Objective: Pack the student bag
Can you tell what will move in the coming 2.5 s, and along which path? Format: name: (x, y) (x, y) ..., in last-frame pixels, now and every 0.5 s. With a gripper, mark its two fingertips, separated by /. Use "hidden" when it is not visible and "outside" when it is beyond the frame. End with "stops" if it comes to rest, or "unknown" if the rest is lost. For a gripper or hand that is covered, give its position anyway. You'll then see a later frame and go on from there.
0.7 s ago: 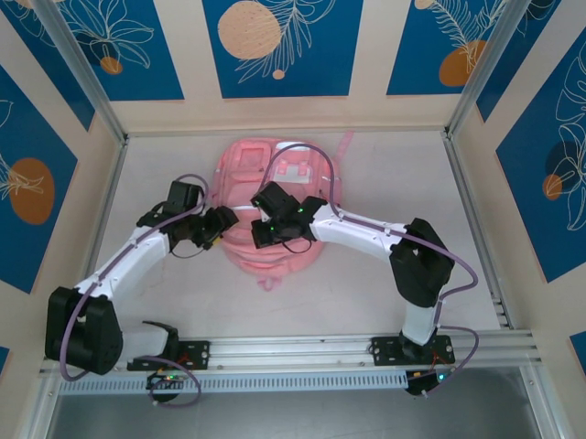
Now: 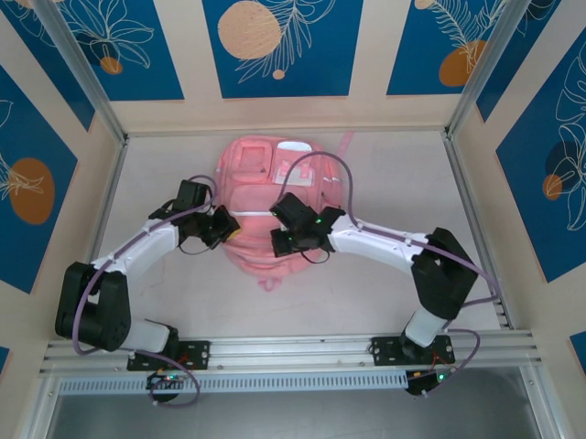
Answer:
robot's left gripper: (238, 230)/(238, 230) (240, 230)/(240, 230) (226, 227)/(244, 219) (161, 197)/(194, 184) (143, 223)/(177, 216) (156, 220)/(188, 215)
robot's right gripper: (279, 244)/(280, 244) (315, 226)/(316, 226) (324, 209)/(346, 209) (381, 184)/(417, 192) (395, 212)/(427, 222) (381, 202)/(412, 205)

